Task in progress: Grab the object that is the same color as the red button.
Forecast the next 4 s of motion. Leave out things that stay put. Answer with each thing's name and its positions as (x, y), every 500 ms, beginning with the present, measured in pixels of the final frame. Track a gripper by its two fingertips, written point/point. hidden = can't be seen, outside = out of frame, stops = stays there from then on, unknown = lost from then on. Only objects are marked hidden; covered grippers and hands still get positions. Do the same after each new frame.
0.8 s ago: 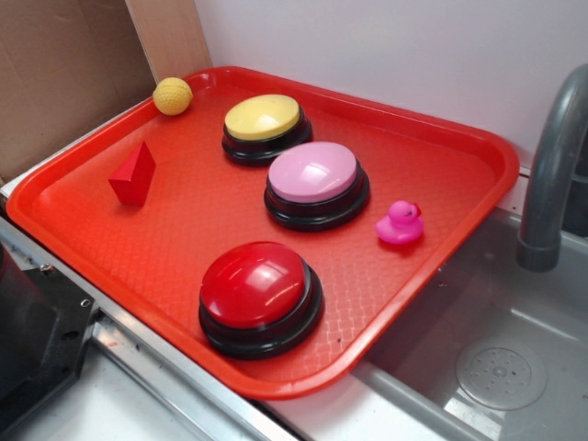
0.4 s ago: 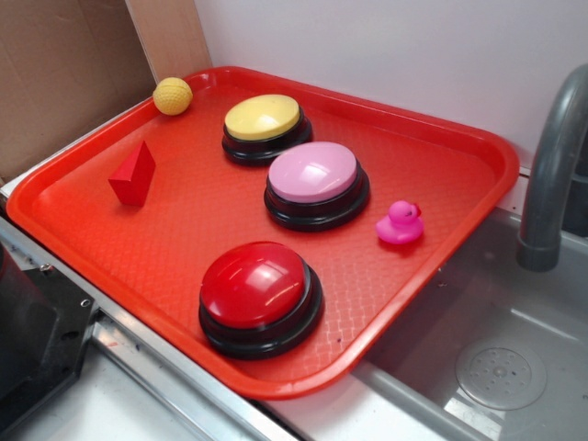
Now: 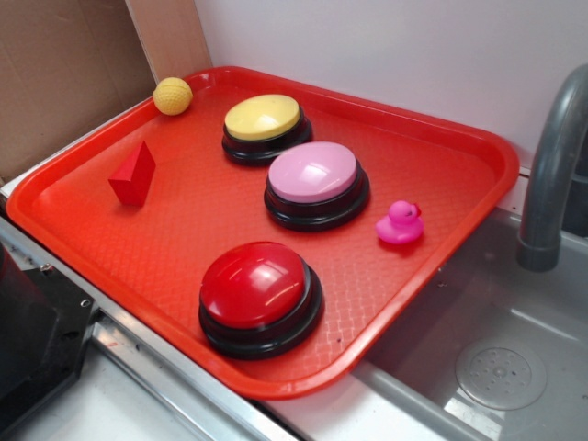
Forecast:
red triangular block: (133, 176) (133, 176) (133, 176) (133, 176) (133, 176) (116, 163) (100, 149) hidden hidden
robot's right gripper: outside outside/(50, 55) (57, 116)/(120, 123) (106, 148)/(166, 158) (117, 164)/(170, 177) (139, 180)/(171, 189) (135, 169)/(152, 179) (78, 67)/(85, 81) outside

